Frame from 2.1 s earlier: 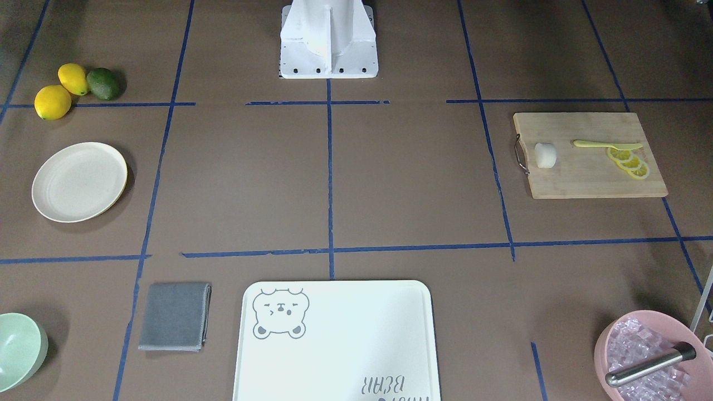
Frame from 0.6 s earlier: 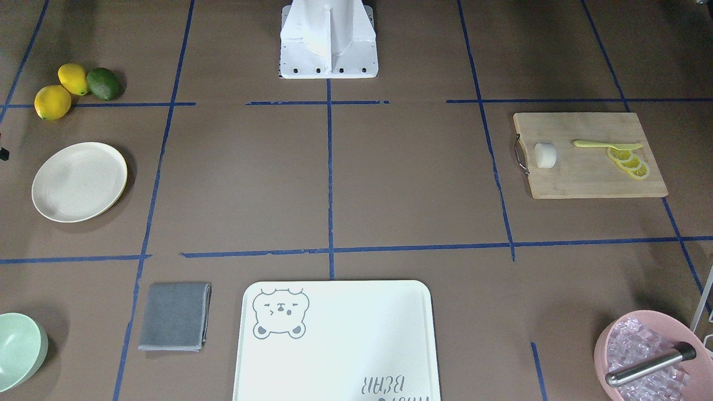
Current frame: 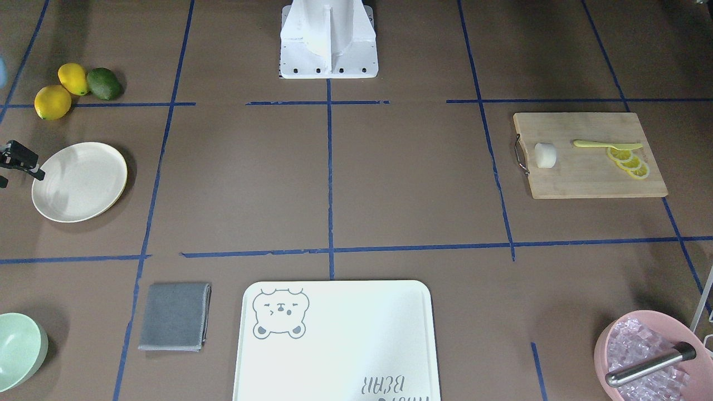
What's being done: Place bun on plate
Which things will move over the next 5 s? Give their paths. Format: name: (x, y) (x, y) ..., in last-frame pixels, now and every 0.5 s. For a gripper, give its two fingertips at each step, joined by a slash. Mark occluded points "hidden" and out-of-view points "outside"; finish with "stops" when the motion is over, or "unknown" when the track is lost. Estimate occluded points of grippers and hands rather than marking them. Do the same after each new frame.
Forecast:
round white plate: (79, 182) (79, 182) (93, 181) (108, 180) (201, 182) (266, 178) (324, 172) (343, 172) (338, 175) (333, 179) (332, 179)
robot's right gripper: (40, 177)/(5, 184) (57, 181)/(26, 187) (51, 182)/(44, 184) (62, 182)/(61, 183) (154, 190)/(153, 190) (267, 182)/(265, 182) (310, 168)/(309, 168) (299, 174)/(297, 174) (294, 179)/(283, 179) (260, 192)/(219, 189) (152, 210)/(102, 214)

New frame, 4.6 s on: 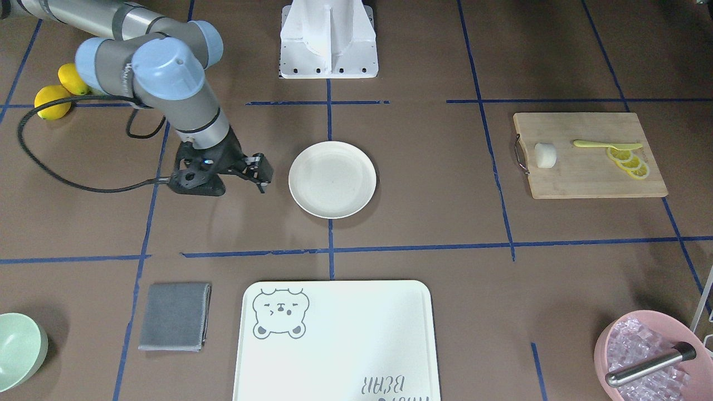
small white bun: (545, 155) (545, 155) (545, 155) (545, 155) (545, 155) (545, 155) (545, 155) (545, 155) (547, 157) (502, 164) (455, 171)
robot's left gripper: outside outside outside outside (702, 161)/(658, 150) (619, 163)/(580, 157) (571, 162)/(535, 157) (568, 162)/(533, 158) (552, 161)/(534, 159) (540, 158)/(531, 157) (498, 172)/(489, 171)
robot's right gripper: (247, 195)/(204, 193) (128, 212)/(77, 218) outside outside outside outside stops

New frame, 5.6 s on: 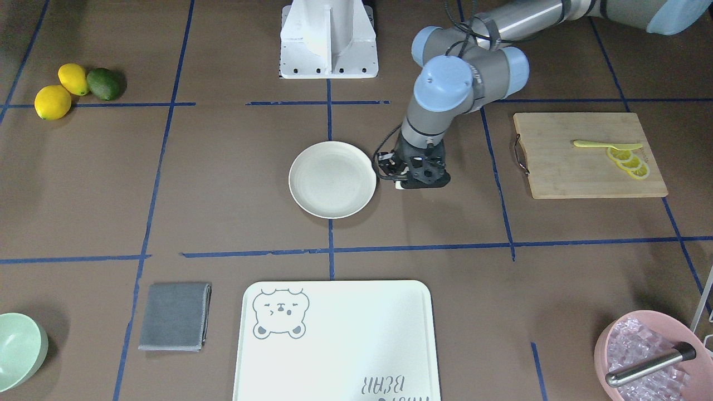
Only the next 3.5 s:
small white bun: (402, 178) (359, 172) (330, 169) stops
robot's left gripper: (407, 180)/(398, 180) (353, 173)/(343, 174) (337, 171)/(324, 173) (352, 171)/(316, 175) (412, 162)/(373, 161) (564, 153)/(522, 142) outside/(672, 131) outside/(706, 118)

